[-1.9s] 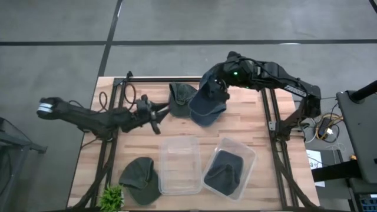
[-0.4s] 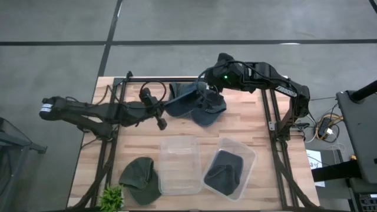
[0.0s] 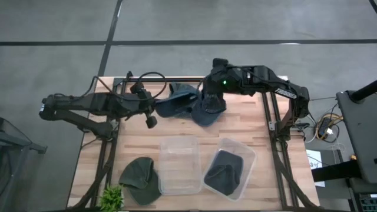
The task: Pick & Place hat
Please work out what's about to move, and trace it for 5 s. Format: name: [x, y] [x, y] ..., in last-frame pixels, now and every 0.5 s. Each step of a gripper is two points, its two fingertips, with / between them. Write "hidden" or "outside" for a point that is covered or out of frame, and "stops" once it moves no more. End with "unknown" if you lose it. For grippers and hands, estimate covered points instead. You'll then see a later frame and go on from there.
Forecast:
navy baseball cap: [180, 103] [183, 102] [182, 101] [182, 101] [183, 99] [188, 95] [208, 94] [223, 108] [227, 145] [227, 162] [228, 164]
robot's left gripper: [162, 101]/[163, 101] [162, 98]/[163, 98] [168, 96]/[168, 96] [168, 97]/[168, 97] [166, 91]/[166, 92] [155, 78]/[159, 83] [157, 89]/[161, 94] [160, 100]/[162, 106] stops
robot's right gripper: [203, 90]/[204, 80] [193, 93]/[192, 84] [184, 96]/[184, 87] [182, 93]/[182, 85] [182, 89]/[182, 88] [191, 83]/[191, 82] [218, 78]/[218, 78] [245, 97]/[245, 97] [241, 133]/[241, 133] [243, 148]/[243, 148] [243, 149]/[243, 149]

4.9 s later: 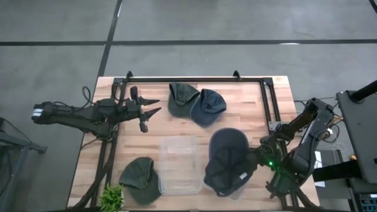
robot's left gripper: [159, 100]/[161, 107] [156, 94]/[158, 100] [152, 88]/[154, 92] [151, 87]/[152, 90] [155, 84]/[156, 86] [162, 81]/[163, 80] [170, 79]/[171, 79] [171, 82]/[173, 83] stops
robot's right gripper: [242, 149]/[242, 149] [240, 156]/[241, 155] [237, 157]/[244, 156] [240, 146]/[247, 143] [242, 107]/[249, 106] [249, 97]/[256, 94] [233, 96]/[240, 93] [223, 103]/[229, 99] [228, 108]/[229, 103] [239, 144]/[237, 137] [242, 179]/[239, 171]

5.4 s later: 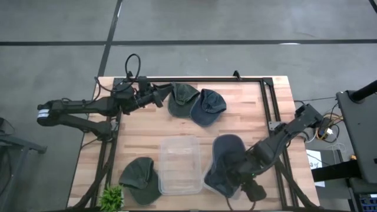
navy baseball cap: [208, 108] [208, 108] [208, 108] [208, 108] [208, 108] [208, 108] [208, 108] [208, 108] [208, 108] [209, 107] [216, 96]
robot's left gripper: [171, 84]/[173, 86] [172, 85]/[174, 86] [172, 85]/[174, 87] [172, 85]/[174, 87] [172, 85]/[174, 87] [178, 97]/[181, 98] [188, 96]/[191, 96] [193, 99]/[196, 100] [193, 102]/[196, 104] [196, 103]/[196, 104] [202, 95]/[202, 95]
robot's right gripper: [242, 191]/[238, 183] [233, 176]/[232, 170] [238, 169]/[238, 166] [234, 164]/[234, 159] [221, 117]/[223, 114] [216, 99]/[219, 97] [220, 91]/[223, 89] [222, 86]/[225, 84] stops

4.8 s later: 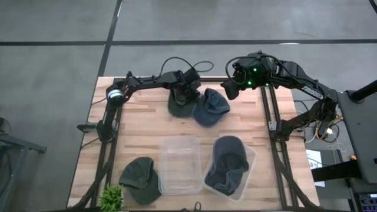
navy baseball cap: [211, 107] [223, 70] [210, 18] [200, 3] [198, 2] [200, 4] [202, 5] [201, 6] [211, 18] [227, 59] [238, 113]
robot's left gripper: [198, 102]/[199, 102] [207, 73]/[207, 73] [195, 22]/[195, 22] outside outside [183, 6]/[183, 6] [185, 9]/[185, 9] [185, 12]/[185, 12] [188, 34]/[190, 35] [181, 43]/[183, 45] [170, 39]/[172, 41]
robot's right gripper: [221, 85]/[224, 83] [221, 74]/[223, 72] [234, 52]/[235, 49] [213, 45]/[218, 37] [210, 28]/[221, 19] [213, 23]/[223, 16] [217, 19]/[218, 18] [220, 19]/[220, 19] [241, 21]/[241, 21] [256, 48]/[256, 48] [259, 96]/[259, 96]

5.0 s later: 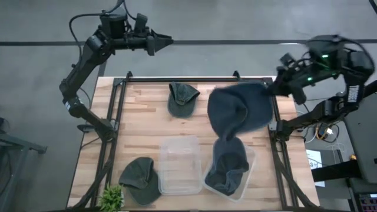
navy baseball cap: [239, 110] [236, 148] [235, 156] [234, 163] [233, 167] [231, 167] [232, 168] [233, 169] stops
robot's left gripper: [170, 39]/[172, 41] [169, 39]/[172, 42] [169, 39]/[172, 41] [170, 39]/[172, 41] [169, 38]/[172, 41] [171, 42]/[174, 44] [171, 42]/[174, 44] [171, 42]/[174, 44] [170, 43]/[173, 45] [169, 58]/[173, 60] [162, 78]/[167, 80]
robot's right gripper: [260, 94]/[260, 94] [246, 125]/[246, 125] [240, 141]/[240, 141] [240, 146]/[240, 146] [236, 143]/[236, 143] [234, 149]/[234, 148] [234, 151]/[234, 150] [232, 153]/[232, 146] [225, 142]/[225, 132] [218, 114]/[221, 104] [212, 110]/[214, 100]

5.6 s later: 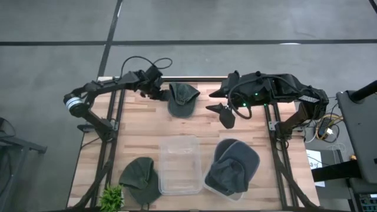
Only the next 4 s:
dark green baseball cap: [183, 100] [183, 100] [184, 99] [186, 86] [178, 52] [162, 29] [159, 28] [162, 29] [162, 31]
robot's left gripper: [163, 99]/[168, 99] [167, 96]/[172, 97] [169, 100]/[171, 100] [175, 94]/[175, 94] [169, 55]/[169, 55] [157, 44]/[156, 44] [155, 43]/[155, 43] [159, 45]/[159, 45] [162, 48]/[162, 48]
robot's right gripper: [207, 108]/[209, 97] [205, 104]/[208, 94] [203, 104]/[207, 94] [202, 100]/[206, 90] [199, 82]/[205, 71] [186, 69]/[194, 59] [179, 52]/[188, 44] [177, 47]/[184, 41] [179, 48]/[179, 47]

